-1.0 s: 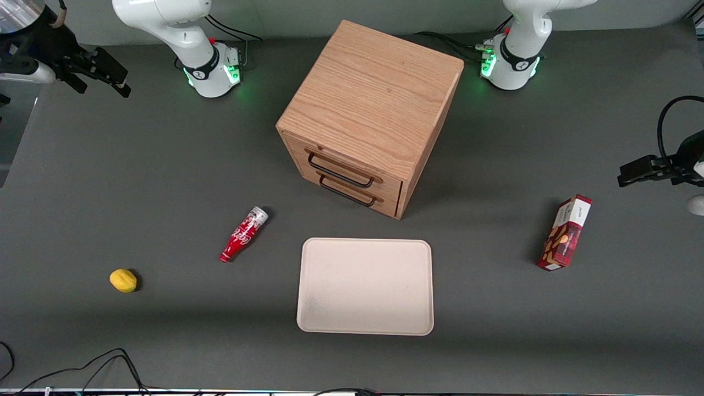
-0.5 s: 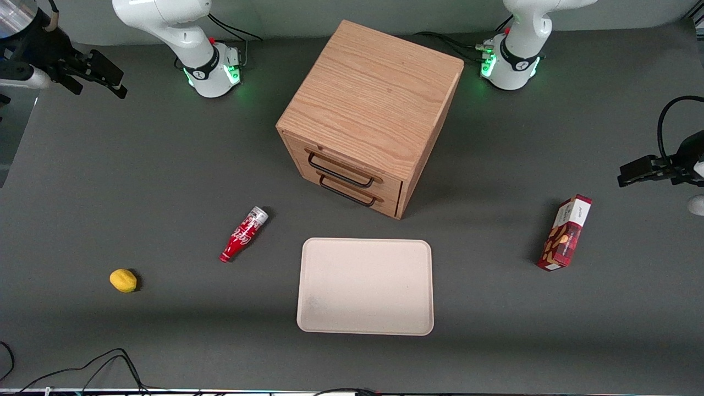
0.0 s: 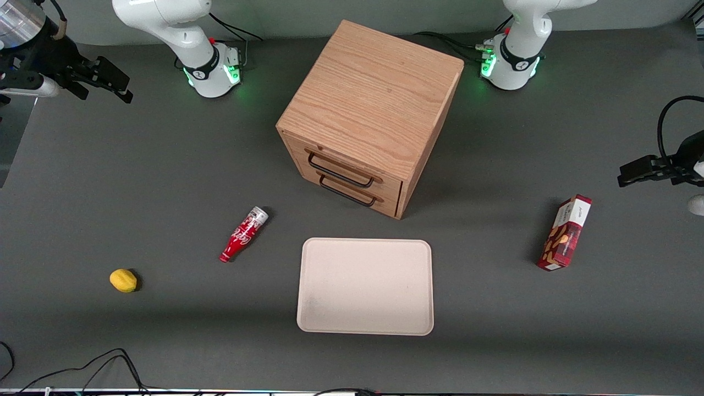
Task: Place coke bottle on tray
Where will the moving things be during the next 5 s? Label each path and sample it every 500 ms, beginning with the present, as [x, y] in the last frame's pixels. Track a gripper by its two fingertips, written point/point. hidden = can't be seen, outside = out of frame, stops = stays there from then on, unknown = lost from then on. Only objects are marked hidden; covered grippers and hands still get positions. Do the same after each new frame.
red coke bottle: [244, 234] [244, 234] [244, 234] [244, 234] [244, 234] [244, 234] [244, 235] [243, 235] [258, 249] [277, 268] [297, 286]
gripper: [89, 97]/[130, 100] [155, 129]/[188, 143] [228, 185]/[251, 207] [243, 213]/[263, 233] [245, 219]/[264, 238] [244, 221]/[262, 239] [246, 222]/[262, 238] [250, 227]/[260, 237] [236, 229]/[243, 235] [251, 243]/[259, 249] [299, 282]/[307, 287]

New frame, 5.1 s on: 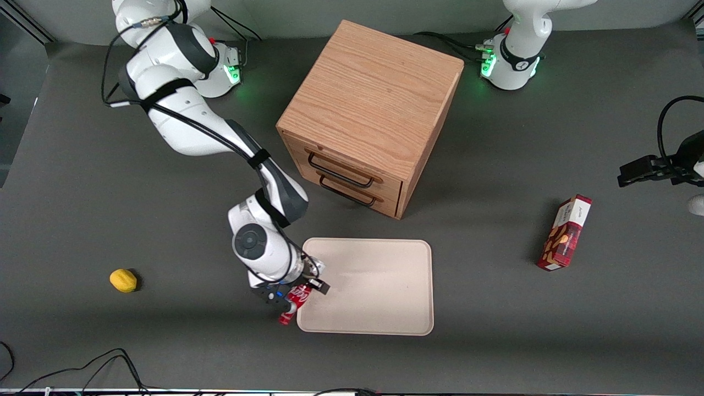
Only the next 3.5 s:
red coke bottle: [303, 291] [310, 291] [318, 292] [322, 292] stops
gripper: [311, 282]/[318, 286] [323, 279]/[331, 283] [315, 276]/[335, 286] [312, 274]/[336, 287] [311, 278]/[337, 290] [277, 273]/[310, 283] [154, 179]/[199, 184] [71, 109]/[113, 113]

